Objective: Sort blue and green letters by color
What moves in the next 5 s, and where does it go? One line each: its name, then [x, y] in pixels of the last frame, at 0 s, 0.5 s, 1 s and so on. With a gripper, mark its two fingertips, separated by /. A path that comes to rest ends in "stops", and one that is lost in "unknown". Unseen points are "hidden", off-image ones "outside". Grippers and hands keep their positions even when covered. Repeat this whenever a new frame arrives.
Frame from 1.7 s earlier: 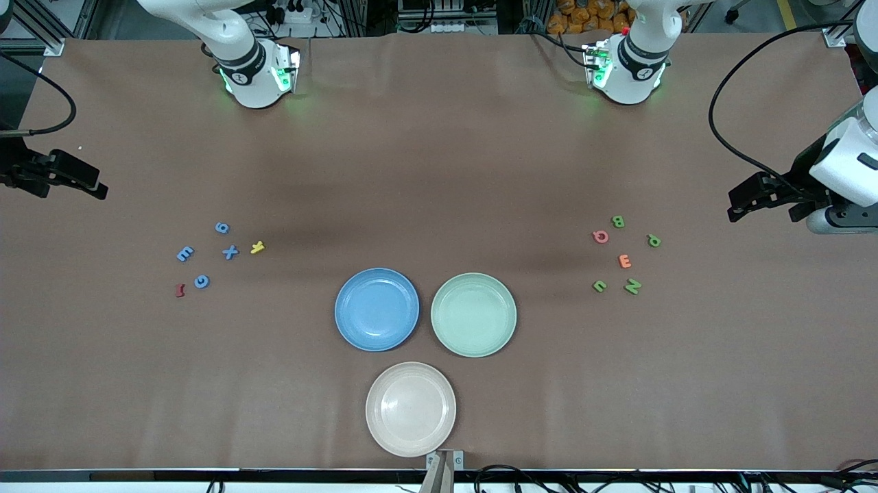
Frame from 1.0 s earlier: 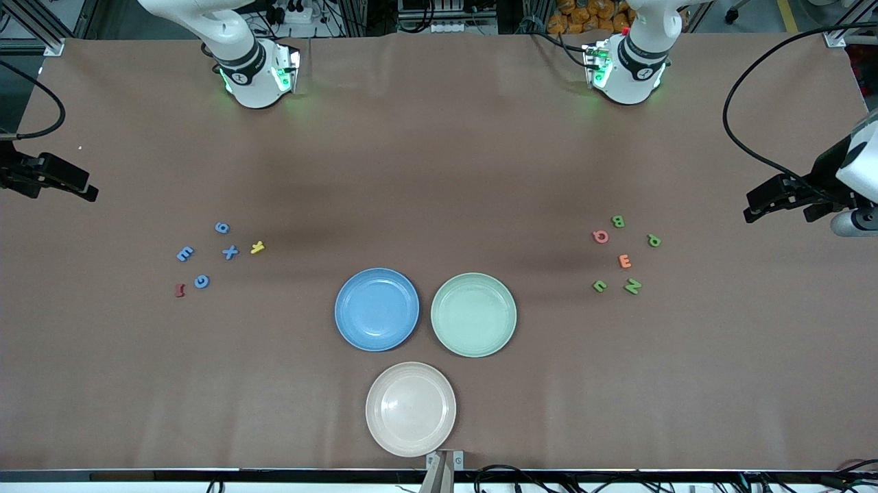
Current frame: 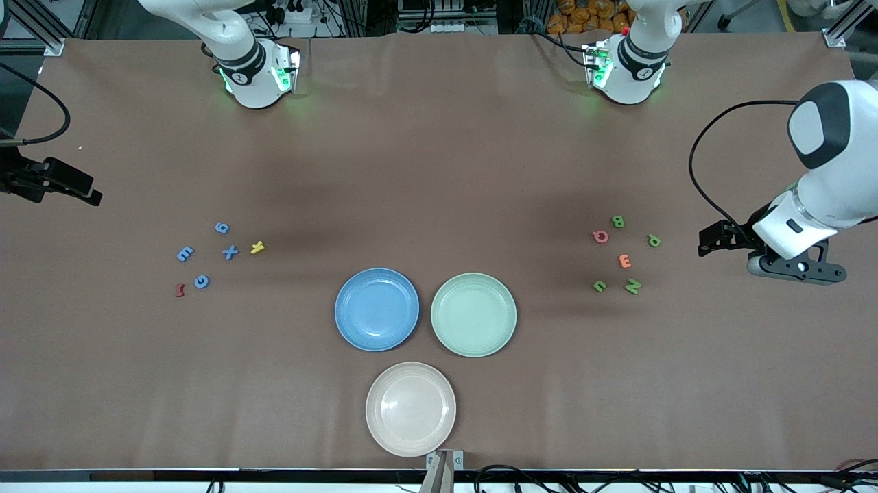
robot's left gripper: [702, 253]/[747, 260] [682, 268]/[725, 278] [661, 278]/[701, 289] [654, 277]/[693, 290] [644, 277]/[682, 290] [635, 277]/[671, 291] [632, 280]/[666, 293] [629, 283]/[661, 295] [627, 282]/[657, 293] stops
robot's right gripper: [45, 198]/[98, 200] [48, 207]/[100, 209] [53, 213]/[105, 216] [41, 212]/[92, 216] [52, 224]/[98, 232] [71, 242]/[109, 253] [117, 252]/[147, 265] [132, 245]/[155, 265] [141, 244]/[159, 269] [155, 239]/[171, 265] [169, 240]/[185, 265]

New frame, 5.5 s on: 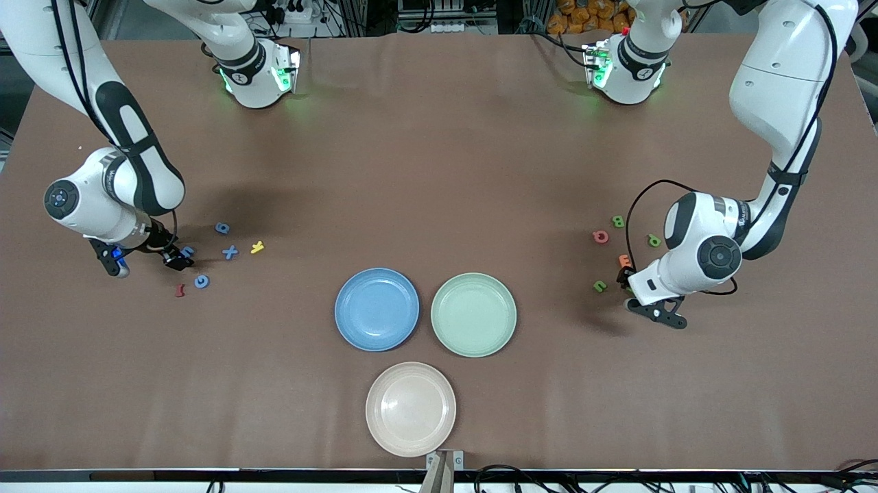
blue letter E: [185, 253] [186, 253] [185, 255] [186, 263] [198, 273] hidden hidden hidden [353, 302] stops
robot's left gripper: [624, 285]/[650, 295] [624, 286]/[647, 294] [623, 286]/[645, 294] [628, 290]/[641, 295] [618, 309]/[631, 314] [570, 310]/[584, 317] [515, 313]/[529, 319] [485, 312]/[498, 319] [482, 316]/[518, 328] [537, 305]/[575, 315] [577, 287]/[613, 301]
robot's right gripper: [175, 241]/[190, 263] [182, 251]/[187, 258] [182, 251]/[188, 257] [176, 263]/[184, 267] [207, 277]/[217, 277] [254, 285]/[264, 284] [309, 296]/[319, 295] [339, 303]/[349, 306] [342, 302]/[356, 308] [328, 297]/[359, 313] [246, 294]/[278, 311]

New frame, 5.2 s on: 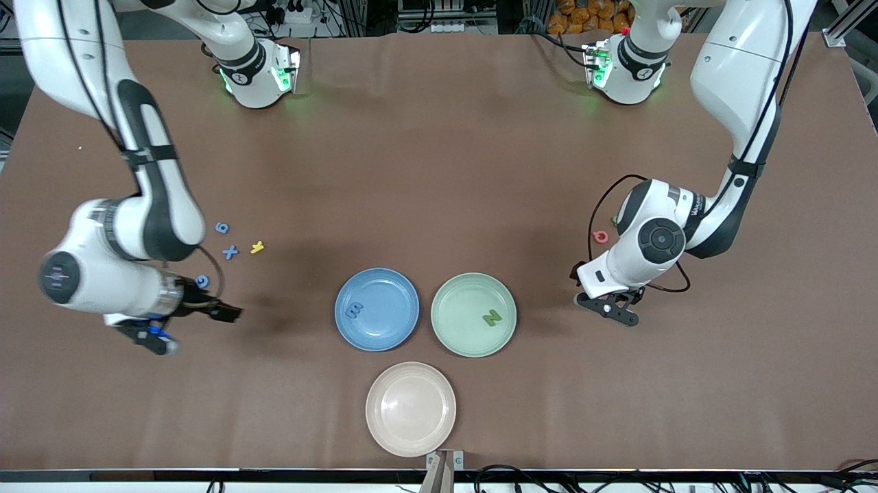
blue letter G: [202, 282] [202, 282] [202, 282] [202, 282] [202, 282] [202, 282] [202, 282] [207, 286] [225, 299] [268, 305] [320, 311]
robot's left gripper: [579, 284]/[614, 298] [589, 286]/[617, 299] [583, 288]/[607, 300] [586, 286]/[610, 297] [587, 284]/[610, 295] [591, 284]/[605, 290] [596, 288]/[607, 293] [563, 302]/[573, 307] [511, 303]/[522, 308] [495, 310]/[506, 314] [481, 306]/[502, 312]
robot's right gripper: [206, 295]/[237, 312] [155, 289]/[182, 310] [167, 273]/[190, 295] [176, 270]/[196, 294] [187, 267]/[207, 290] [195, 274]/[206, 286] [196, 276]/[204, 285] [199, 282]/[207, 290] [216, 296]/[226, 303] [262, 303]/[274, 307] [313, 310]/[326, 313]

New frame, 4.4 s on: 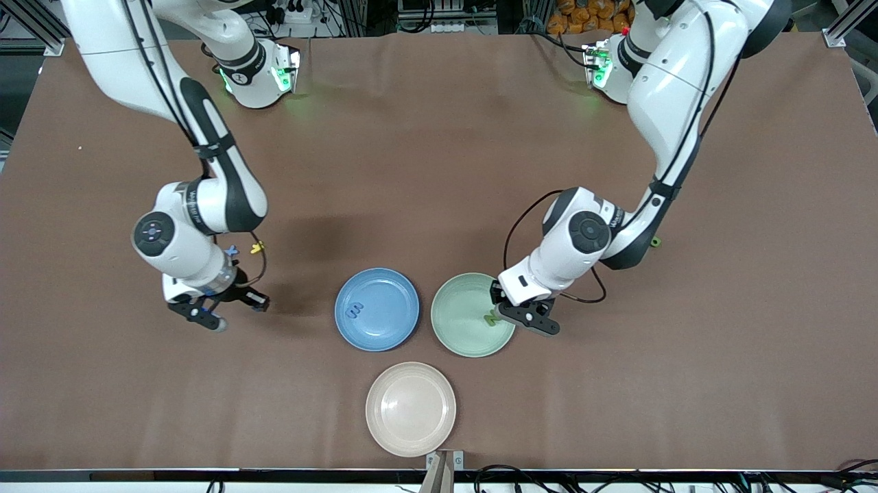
blue letter G: [261, 304] [313, 310] [360, 307] [367, 309] stops
robot's left gripper: [498, 311]/[508, 316] [479, 305]/[497, 310] [504, 294]/[543, 302] [569, 273]/[613, 277] [609, 254]/[651, 252] [626, 249]/[664, 243] [614, 242]/[647, 233] [610, 231]/[635, 223] [609, 224]/[634, 217] stops
robot's right gripper: [255, 302]/[267, 308] [307, 309]/[319, 312] [351, 309]/[363, 312] [349, 302]/[376, 311] [275, 301]/[311, 308] [207, 292]/[245, 289] [203, 264]/[239, 256] [203, 255]/[239, 245] [206, 253]/[240, 242] [208, 252]/[242, 240] [214, 254]/[247, 241]

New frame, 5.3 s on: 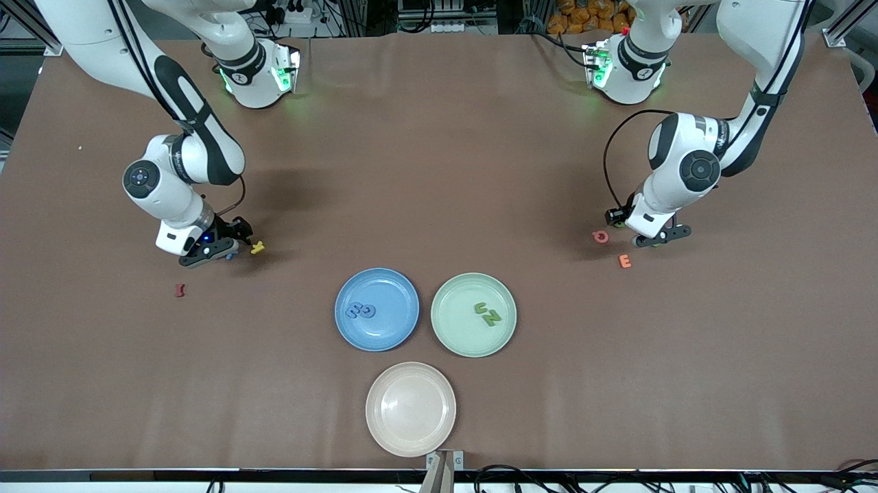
blue letter X: [230, 252] [232, 252] [226, 256] [240, 272] [256, 291] [286, 306] [325, 320] [357, 321] [367, 323] stops
green letter B: [617, 222] [617, 222] [617, 222] hidden hidden hidden [567, 266] [532, 283] [505, 299] [485, 312] [476, 318]
robot's left gripper: [611, 222]/[632, 217] [612, 223]/[632, 218] [613, 224]/[631, 219] [614, 224]/[630, 220] [617, 224]/[626, 222] [616, 238]/[625, 235] [574, 264]/[584, 261] [525, 284]/[536, 280] [502, 308]/[512, 305] [484, 312]/[501, 306] [486, 313]/[520, 300]
robot's right gripper: [218, 254]/[247, 242] [225, 254]/[239, 248] [219, 256]/[231, 251] [219, 267]/[232, 264] [246, 284]/[259, 286] [287, 310]/[298, 315] [320, 313]/[328, 321] [352, 309]/[361, 319] [351, 295]/[374, 319] [275, 299]/[310, 311] [193, 290]/[229, 294]

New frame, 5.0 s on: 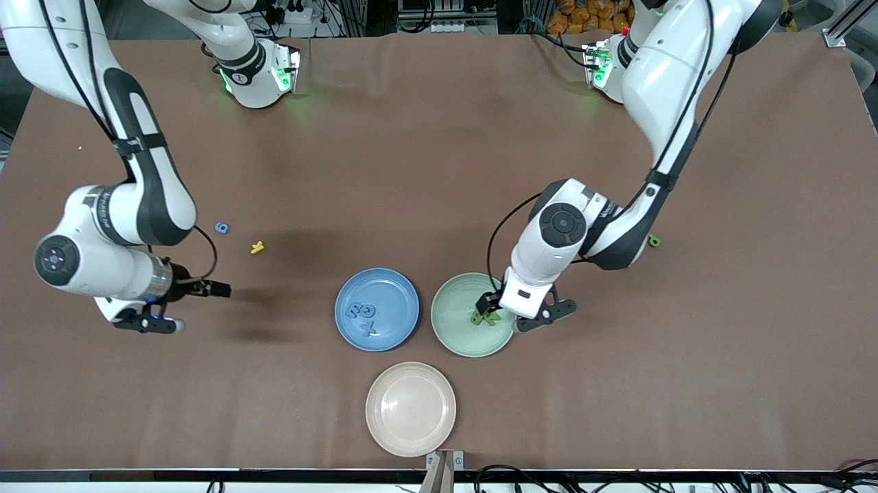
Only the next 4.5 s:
robot's left gripper: [487, 313]/[521, 300] [546, 293]/[586, 279] [588, 255]/[629, 248] [626, 246]/[666, 244] [641, 241]/[676, 249] [645, 233]/[676, 244] [659, 232]/[688, 244] [654, 235]/[680, 247] [648, 238]/[673, 249] [639, 239]/[664, 250]
robot's right gripper: [192, 289]/[229, 293] [172, 256]/[206, 263] [185, 236]/[215, 247] [198, 222]/[225, 235] [203, 220]/[229, 232] [212, 223]/[229, 230] [215, 226]/[225, 230] [208, 237]/[219, 242] [206, 257]/[218, 261] [241, 280]/[253, 286]

